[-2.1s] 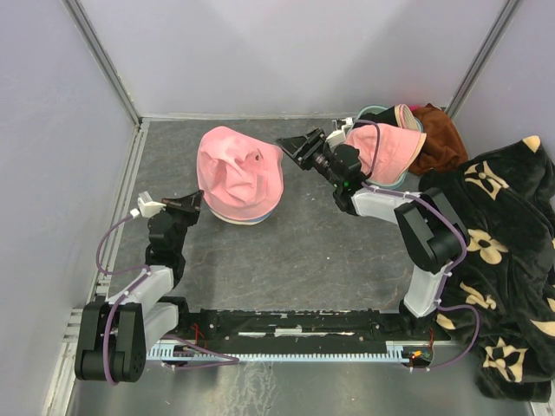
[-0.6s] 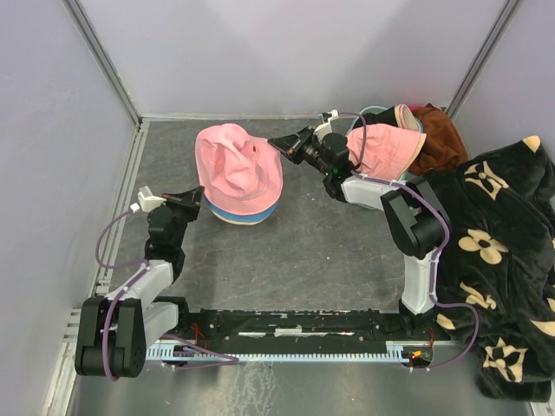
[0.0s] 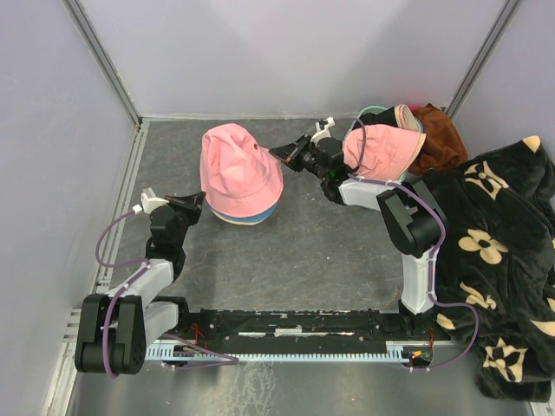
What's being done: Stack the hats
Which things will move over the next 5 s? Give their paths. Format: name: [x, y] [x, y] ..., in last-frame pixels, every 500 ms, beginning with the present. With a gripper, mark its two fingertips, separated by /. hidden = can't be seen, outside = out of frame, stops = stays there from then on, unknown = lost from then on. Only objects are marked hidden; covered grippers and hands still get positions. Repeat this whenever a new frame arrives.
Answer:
robot's left gripper: [202, 193]/[202, 193] [202, 195]/[202, 195] [202, 198]/[202, 198] [202, 199]/[202, 199] [197, 200]/[200, 195] [194, 205]/[197, 196] [193, 189]/[198, 177] [190, 186]/[194, 174] [195, 184]/[199, 173] [199, 184]/[202, 173] [202, 176]/[202, 175]
robot's right gripper: [272, 150]/[272, 150] [274, 163]/[274, 163] [273, 166]/[273, 166] [274, 168]/[275, 169] [286, 163]/[294, 169] [286, 172]/[296, 178] [285, 197]/[295, 202] [274, 201]/[283, 206] [269, 197]/[274, 200] [270, 202]/[270, 202] [270, 204]/[270, 204]

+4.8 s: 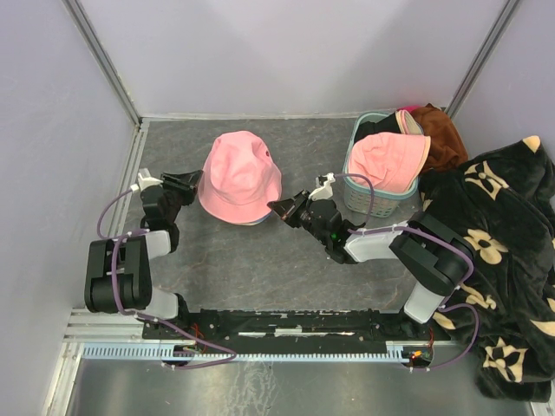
robot's left gripper: [200, 177]/[201, 171] [202, 178]/[202, 178] [202, 184]/[202, 184] [204, 186]/[204, 186] [204, 188]/[204, 188] [199, 197]/[202, 188] [187, 192]/[192, 181] [175, 167]/[183, 156] [287, 106]/[304, 107] [346, 142]/[360, 147] [352, 148]/[356, 150]
robot's right gripper: [270, 204]/[270, 204] [270, 204]/[270, 204] [272, 206]/[272, 206] [273, 206]/[273, 206] [273, 205]/[276, 207] [288, 195]/[295, 199] [301, 163]/[316, 166] [368, 136]/[390, 141] [418, 146]/[438, 158] [427, 154]/[443, 170] [424, 152]/[439, 168]

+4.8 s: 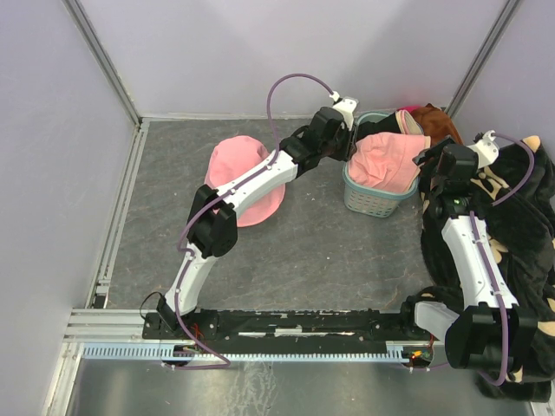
salmon pink bucket hat: [389, 160] [389, 160] [389, 160] [388, 159] [387, 157] [387, 156] [386, 157] [385, 156] [384, 154] [383, 153] [373, 146]
beige bucket hat: [392, 162] [392, 162] [392, 162] [391, 161] [390, 160] [389, 159] [389, 160] [388, 159] [387, 158] [385, 157] [375, 151]
robot's left gripper: [349, 148]/[356, 150] [354, 151]/[357, 152] [356, 152]/[356, 152] [356, 148]/[356, 148] [359, 138]/[359, 138] [359, 136]/[359, 136] [358, 136]/[358, 136] [355, 136]/[355, 136] [355, 136]/[355, 136] [357, 121]/[357, 121] [358, 117]/[358, 117]
robot's right gripper: [424, 152]/[439, 168] [423, 153]/[438, 169] [422, 153]/[437, 168] [423, 154]/[438, 170] [423, 154]/[437, 170] [423, 157]/[432, 171] [425, 163]/[427, 166] [426, 163]/[427, 164] [426, 163]/[426, 163] [424, 163]/[424, 163] [422, 159]/[422, 159]

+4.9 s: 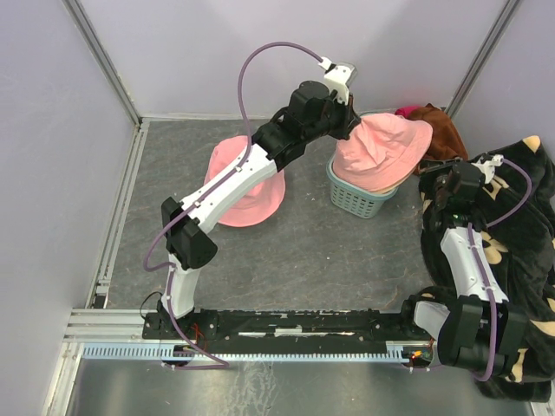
salmon pink bucket hat: [382, 151] [332, 125] [339, 118] [355, 132] [352, 138] [358, 140] [361, 140] [362, 140] [362, 141] [361, 143] [363, 146]
beige bucket hat: [383, 155] [332, 130] [338, 125] [354, 138] [350, 145] [356, 146] [359, 146] [360, 146] [360, 146] [359, 149] [360, 153]
robot's left gripper: [358, 118]/[358, 118] [345, 93]/[345, 93] [339, 78]/[339, 78] [354, 86]/[354, 86] [368, 99]/[368, 99] [372, 99]/[372, 99] [373, 97]/[373, 97] [377, 99]/[377, 99] [377, 99]/[377, 99] [373, 100]/[373, 100] [367, 101]/[367, 101]
robot's right gripper: [422, 160]/[422, 160] [423, 160]/[423, 160] [415, 150]/[417, 154] [398, 137]/[401, 146] [390, 148]/[392, 157] [390, 157]/[391, 164] [391, 160]/[391, 164] [391, 161]/[391, 163] [390, 162]/[390, 163] [390, 165]/[390, 165] [394, 169]/[394, 169]

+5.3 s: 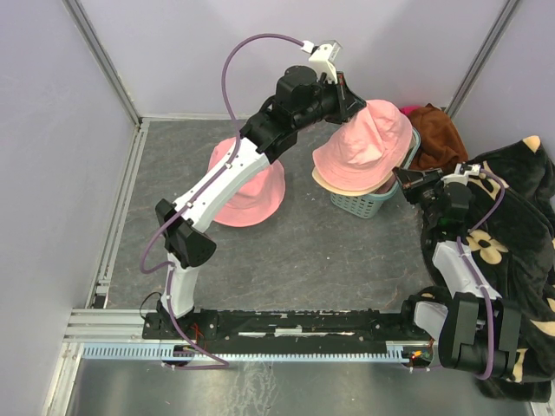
salmon pink bucket hat: [364, 147] [352, 135] [332, 118] [294, 111] [246, 121] [247, 138] [237, 142] [232, 147] stops
beige bucket hat: [362, 154] [365, 160] [367, 161] [373, 155] [386, 157] [396, 154] [385, 144] [365, 128] [362, 134] [368, 143] [372, 147]
robot's left gripper: [363, 101]/[363, 101] [348, 80]/[348, 80] [324, 68]/[324, 68] [280, 60]/[280, 60] [250, 74]/[250, 74] [244, 96]/[244, 96] [229, 96]/[229, 96] [220, 106]/[220, 106] [226, 118]/[226, 118] [227, 120]/[227, 120] [230, 123]/[230, 123]
robot's right gripper: [395, 169]/[395, 169] [399, 174]/[399, 174] [401, 173]/[401, 173] [410, 154]/[410, 154] [420, 148]/[420, 148] [422, 134]/[422, 134] [397, 110]/[397, 110] [393, 89]/[393, 89] [389, 129]/[389, 129] [411, 131]/[411, 131] [398, 151]/[400, 154]

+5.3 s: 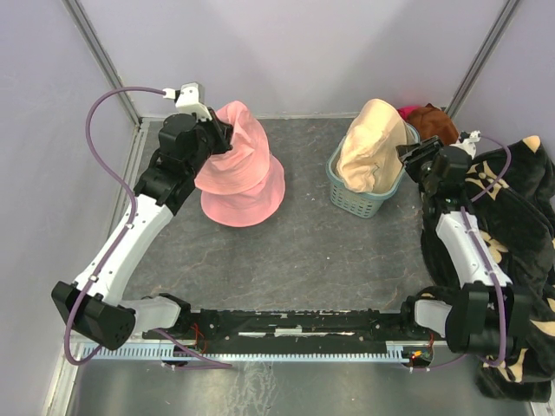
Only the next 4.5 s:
robot's left gripper: [230, 126]/[230, 126] [229, 126]/[229, 126] [230, 130]/[230, 130] [229, 131]/[229, 131] [231, 134]/[231, 134] [231, 136]/[231, 136] [232, 137]/[232, 137] [232, 139]/[232, 139] [226, 140]/[233, 139] [183, 151]/[201, 142]
robot's right gripper: [399, 147]/[406, 156] [407, 144]/[417, 156] [352, 120]/[365, 125] [281, 146]/[293, 149] [264, 147]/[275, 151] [258, 145]/[268, 149] [258, 149]/[267, 154] [260, 150]/[261, 152] [263, 153]/[264, 154] [263, 154]/[265, 155]

